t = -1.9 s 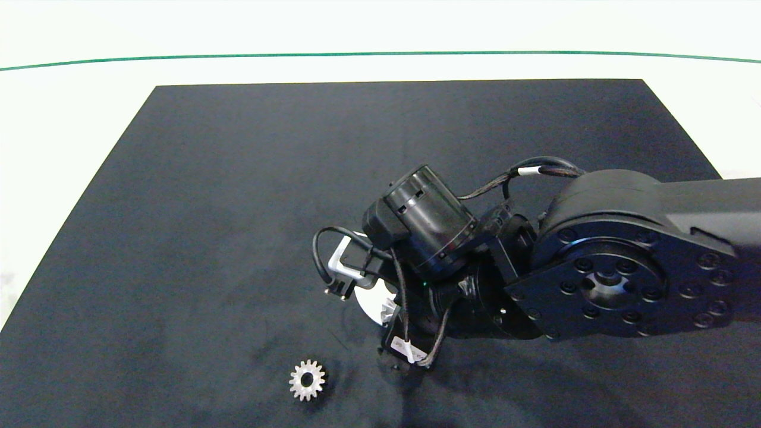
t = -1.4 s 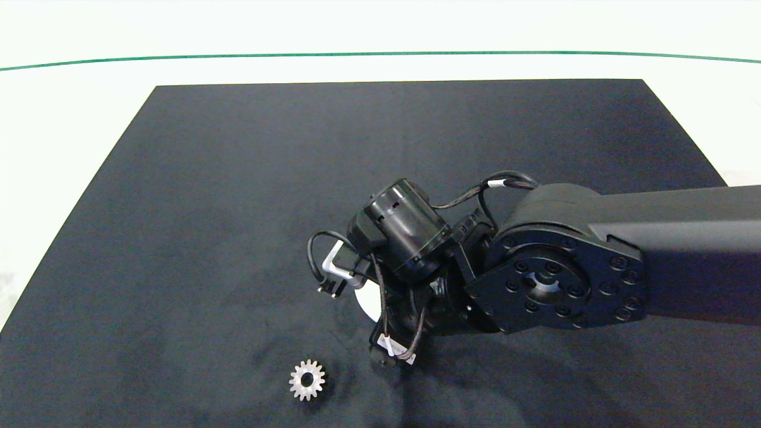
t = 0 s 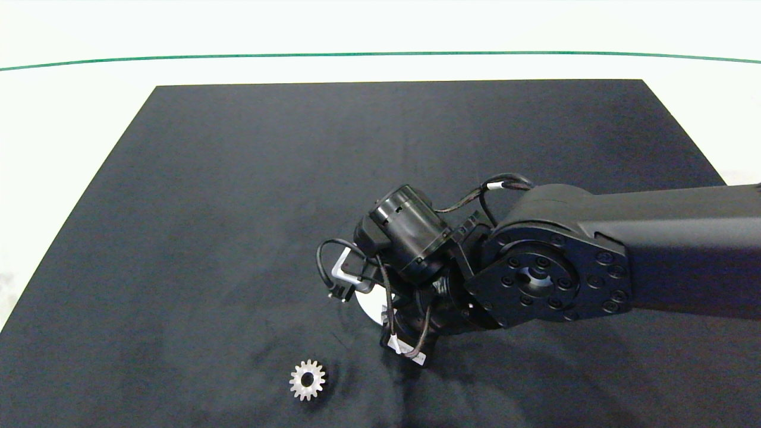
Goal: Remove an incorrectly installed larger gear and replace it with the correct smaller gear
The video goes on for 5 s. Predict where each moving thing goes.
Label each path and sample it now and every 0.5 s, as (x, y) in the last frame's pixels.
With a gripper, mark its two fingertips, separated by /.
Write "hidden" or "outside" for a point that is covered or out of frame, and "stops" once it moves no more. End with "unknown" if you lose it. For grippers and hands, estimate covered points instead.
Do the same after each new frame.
larger silver gear: (402, 311) (402, 311) (402, 311) (409, 309) (416, 307) (494, 330) (556, 360) (556, 375) (559, 384) stops
right gripper: (392, 327)/(411, 297) (392, 327)/(411, 297) (392, 327)/(411, 297) (399, 325)/(419, 294) (406, 324)/(426, 292) (482, 347)/(505, 313) (542, 378)/(570, 344) (541, 392)/(569, 358) (545, 401)/(572, 367) (546, 407)/(577, 367) (547, 414)/(583, 367)

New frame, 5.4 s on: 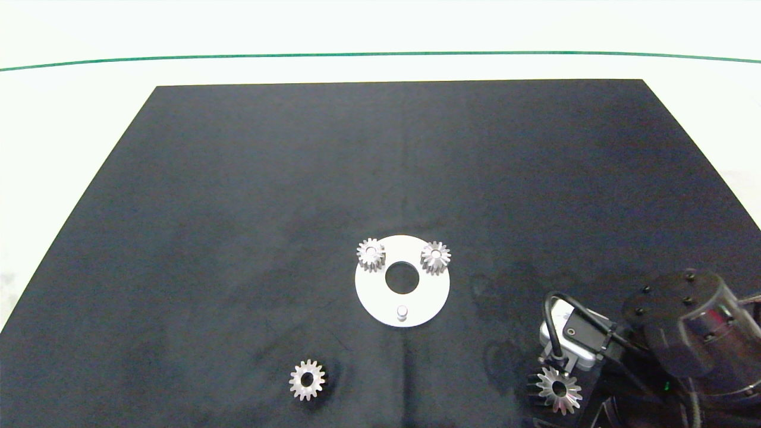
right gripper: (548, 420)/(587, 367) (589, 355)/(622, 325) (624, 297)/(644, 294) (618, 299)/(636, 295) (614, 301)/(632, 296) (614, 301)/(632, 296) (613, 302)/(631, 297) (612, 305)/(630, 300) (611, 307)/(629, 301) stops
left gripper: outside (79, 355)/(71, 350) (214, 344)/(204, 338) (262, 375)/(254, 349) (294, 395)/(288, 354) (302, 399)/(299, 352) (305, 401)/(302, 353) stops

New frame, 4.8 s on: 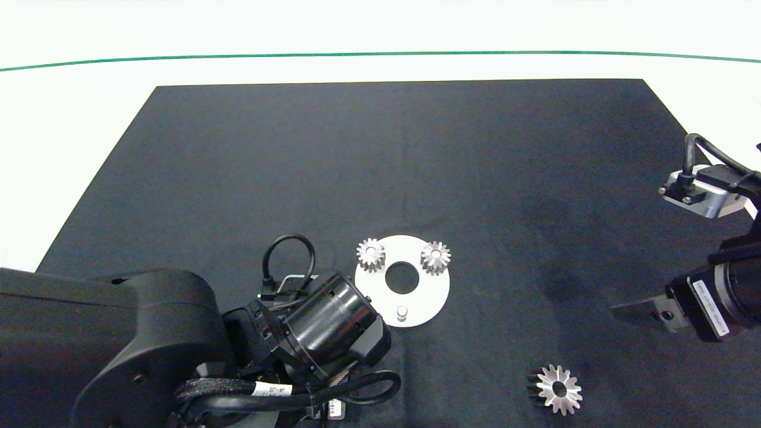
right gripper: (610, 309)/(628, 303) (608, 314)/(626, 308) (608, 314)/(625, 308) (608, 314)/(626, 308) (609, 312)/(627, 306) (615, 310)/(631, 305) (634, 309)/(648, 306) (667, 305)/(679, 302) (716, 291)/(726, 289) (724, 286)/(735, 285) (730, 285)/(741, 284)
left gripper: (309, 404)/(307, 354) (308, 404)/(306, 354) (308, 404)/(306, 356) (308, 401)/(306, 360) (308, 397)/(306, 363) (308, 394)/(306, 362) (314, 378)/(313, 345) (333, 347)/(333, 313) (379, 330)/(383, 295) (396, 326)/(401, 293) (402, 321)/(407, 289)

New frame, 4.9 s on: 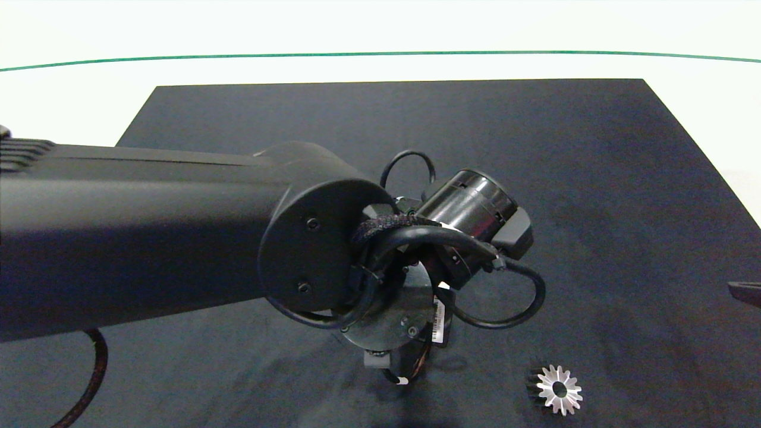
right gripper: (729, 285)/(740, 284) (736, 285)/(747, 284) (737, 285)/(748, 284) (736, 286)/(746, 285) (734, 287)/(745, 286) (734, 289)/(744, 288) (734, 289)/(744, 288) (735, 289)/(745, 288) (722, 293)/(733, 292) (709, 298)/(720, 296) (697, 302)/(709, 300)
left gripper: (402, 320)/(407, 288) (403, 326)/(408, 294) (403, 325)/(408, 295) (401, 325)/(406, 294) (399, 325)/(403, 294) (397, 327)/(402, 296) (397, 327)/(402, 296) (397, 333)/(403, 290) (308, 307)/(309, 276) (213, 279)/(209, 261) (131, 254)/(122, 248)

